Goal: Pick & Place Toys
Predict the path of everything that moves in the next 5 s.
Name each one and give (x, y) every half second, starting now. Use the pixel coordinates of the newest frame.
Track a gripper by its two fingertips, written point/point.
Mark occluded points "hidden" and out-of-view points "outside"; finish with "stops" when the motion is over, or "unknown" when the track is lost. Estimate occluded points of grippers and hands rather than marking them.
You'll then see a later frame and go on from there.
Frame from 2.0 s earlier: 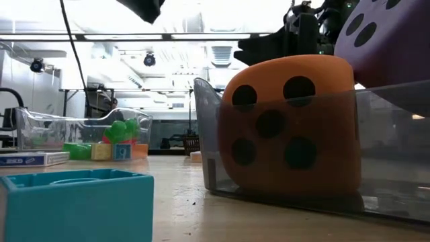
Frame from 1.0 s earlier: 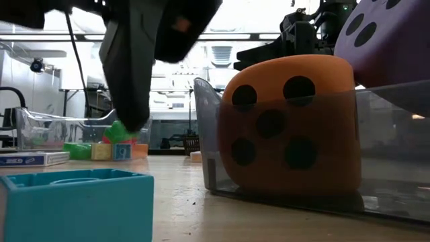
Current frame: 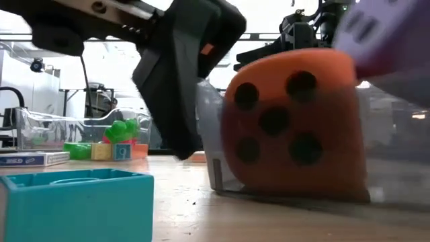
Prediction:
teal toy block: (77, 211) (97, 211) (97, 211) (97, 211) (74, 209) (69, 166) (125, 7) (139, 14) (131, 80) (106, 107) (98, 138)
grey translucent bin: (321, 144) (314, 150) (314, 150) (314, 150) (312, 150) stops
large orange die: (295, 124) (279, 126) (279, 126) (279, 126) (273, 127) (267, 127) stops
large purple die: (402, 37) (398, 49) (398, 49) (398, 49) (394, 49) (390, 49) stops
robot's left gripper: (172, 160)/outside (182, 133)/(70, 156) (177, 100)/outside (189, 107)/outside (170, 204)/outside (101, 221)/outside outside outside (138, 76)/(140, 75) (112, 108)/(118, 107) (103, 114)/(116, 111)
robot's right gripper: (236, 68)/(234, 76) (236, 67)/(234, 76) (235, 67)/(234, 76) (235, 67)/(234, 76) (235, 68)/(234, 76) (235, 68)/(234, 77) (237, 65)/(234, 74) (239, 53)/(234, 64) (239, 51)/(234, 62) (238, 74)/(234, 76) (233, 98)/(231, 96)

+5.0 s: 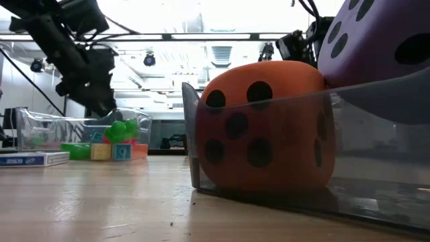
robot's left gripper: (103, 114)/(116, 111) (142, 79)/(150, 67) (159, 47)/(159, 38) (151, 17)/(151, 3) outside outside outside stops
robot's right gripper: (233, 98)/(231, 96) (221, 89)/(221, 90) (204, 124)/(210, 123) (208, 123)/(220, 127) (196, 147)/(219, 156) (205, 151)/(234, 155) (216, 152)/(243, 152) (205, 168)/(232, 168) (209, 175)/(232, 169) (204, 157)/(221, 152) (166, 134)/(182, 133)

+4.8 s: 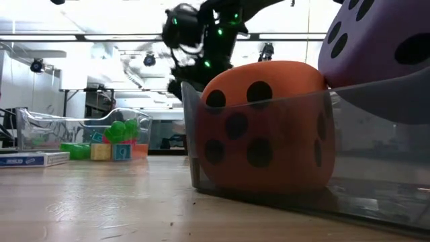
red and white card box: (198, 132) (163, 126) (183, 105) (198, 87) hidden hidden hidden hidden hidden hidden hidden
robot's left gripper: outside outside outside outside outside outside outside outside outside outside (151, 61)/(149, 37)
robot's right gripper: (193, 139)/(209, 135) (155, 133)/(171, 133) (145, 84)/(160, 95) (196, 101)/(209, 106) (211, 115)/(223, 116) (205, 135)/(217, 134) (204, 133)/(219, 132) (177, 112)/(189, 115) (96, 31)/(110, 42) (125, 10)/(142, 24) (224, 34)/(231, 42)

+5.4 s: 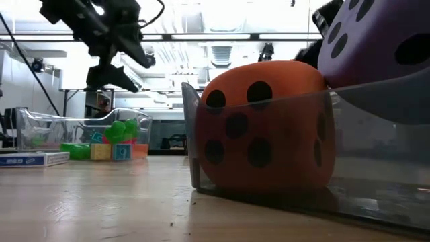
teal toy block: (98, 138) (98, 138) (98, 138) (98, 138) (98, 138) (98, 138) (98, 138) (98, 138) (103, 139) (115, 140) (122, 141)
blue and white card box: (31, 159) (31, 159) (31, 159) (31, 159) (31, 159) (27, 159) (21, 159) (21, 159) (40, 160) (87, 160) (116, 161)
clear plastic bin of toy blocks: (84, 134) (84, 134) (84, 134) (84, 134) (84, 134) (84, 134) (84, 134) (84, 134) (89, 135) (101, 135) (109, 135)
robot's left gripper: (137, 92)/(148, 68) (103, 86)/(106, 61) (75, 107)/(103, 79) (49, 135)/(87, 112) (15, 142)/(58, 133) (17, 159)/(62, 152) (23, 144)/(65, 140) (26, 146)/(63, 140) (31, 163)/(71, 147) (133, 152)/(153, 130) (152, 121)/(136, 116)
robot's right gripper: (261, 83)/(262, 82) (275, 101)/(273, 98) (276, 104)/(274, 102) (278, 110)/(276, 106) (280, 126)/(277, 118) (278, 125)/(275, 118) (278, 124)/(275, 117) stops

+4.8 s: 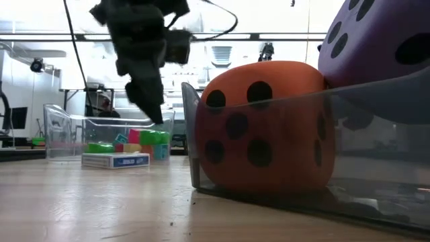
blue and white card box: (116, 161) (116, 161) (119, 158) (124, 151) (130, 145) (160, 102) (207, 69) hidden hidden hidden hidden
robot's left gripper: (160, 126)/(161, 106) (139, 137)/(109, 145) (131, 152)/(92, 166) (136, 156)/(101, 170) (132, 157)/(120, 164) (165, 122)/(162, 124) (214, 82)/(214, 81) (224, 102)/(226, 102) (221, 128)/(223, 129) (212, 132)/(215, 134) (206, 128)/(215, 134)
robot's right gripper: (277, 122)/(274, 115) (274, 119)/(273, 112) (273, 117)/(271, 111) (273, 117)/(271, 111) (273, 118)/(272, 113) (273, 119)/(272, 115) (272, 101)/(268, 100) (271, 96)/(268, 95) stops

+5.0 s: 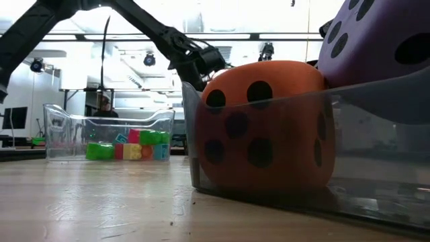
robot's left gripper: (206, 128)/(215, 134) (209, 108)/(221, 111) (202, 119)/(214, 124) (200, 118)/(210, 123) (208, 127)/(212, 129) (222, 95)/(225, 94) (184, 29)/(184, 26) (119, 19)/(114, 13) (83, 33)/(73, 27) (68, 34)/(55, 28) (51, 29)/(35, 23)
robot's right gripper: (271, 97)/(268, 95) (271, 98)/(268, 97) (271, 99)/(268, 97) (271, 99)/(268, 97) (272, 99)/(268, 97) (271, 97)/(268, 95) (267, 57)/(264, 61) (272, 39)/(268, 51) (316, 14)/(295, 34) (367, 36)/(338, 52) (390, 48)/(355, 61)

